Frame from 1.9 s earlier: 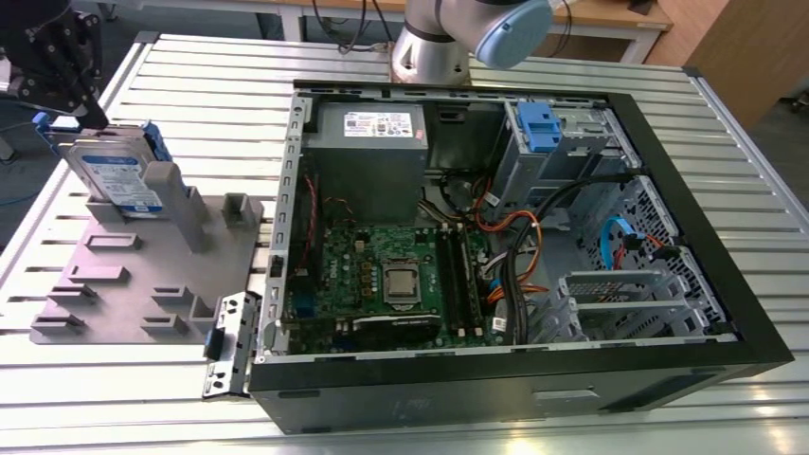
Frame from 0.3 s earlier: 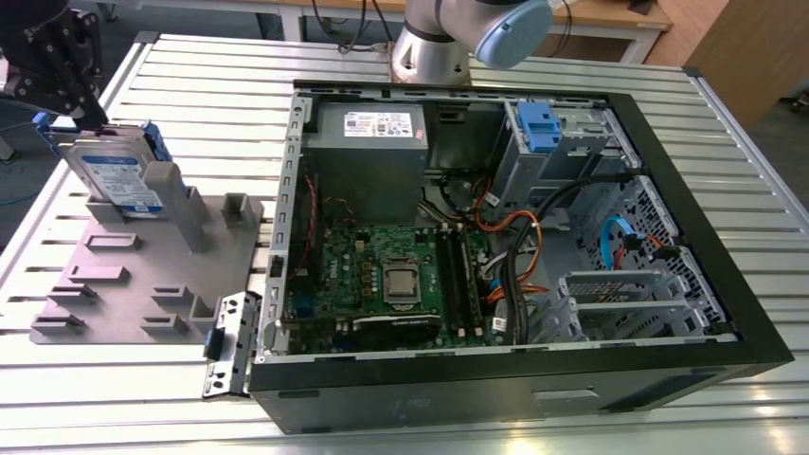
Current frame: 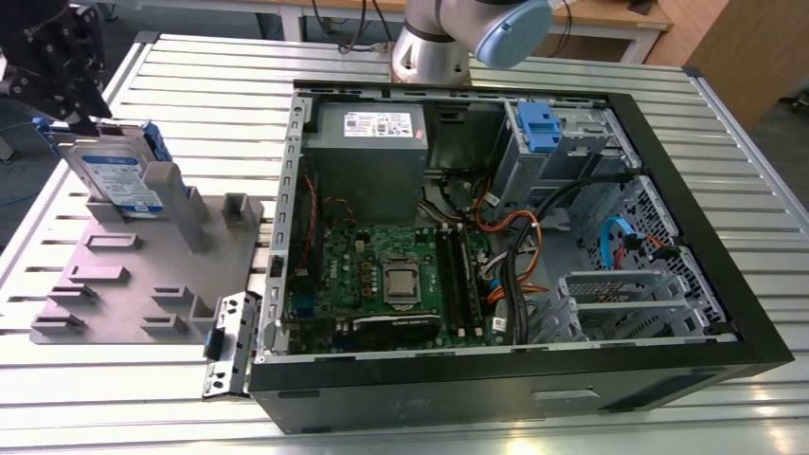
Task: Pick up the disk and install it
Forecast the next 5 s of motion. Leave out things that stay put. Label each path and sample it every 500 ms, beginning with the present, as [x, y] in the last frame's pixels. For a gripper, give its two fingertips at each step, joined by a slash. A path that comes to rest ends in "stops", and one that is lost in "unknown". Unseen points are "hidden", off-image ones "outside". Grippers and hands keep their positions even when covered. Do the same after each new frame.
black robot gripper: [89, 136]/[105, 116] [83, 141]/[108, 110] [83, 142]/[108, 108] [84, 146]/[110, 111] [87, 152]/[113, 116] [90, 157]/[115, 122] [94, 163]/[118, 128] stops

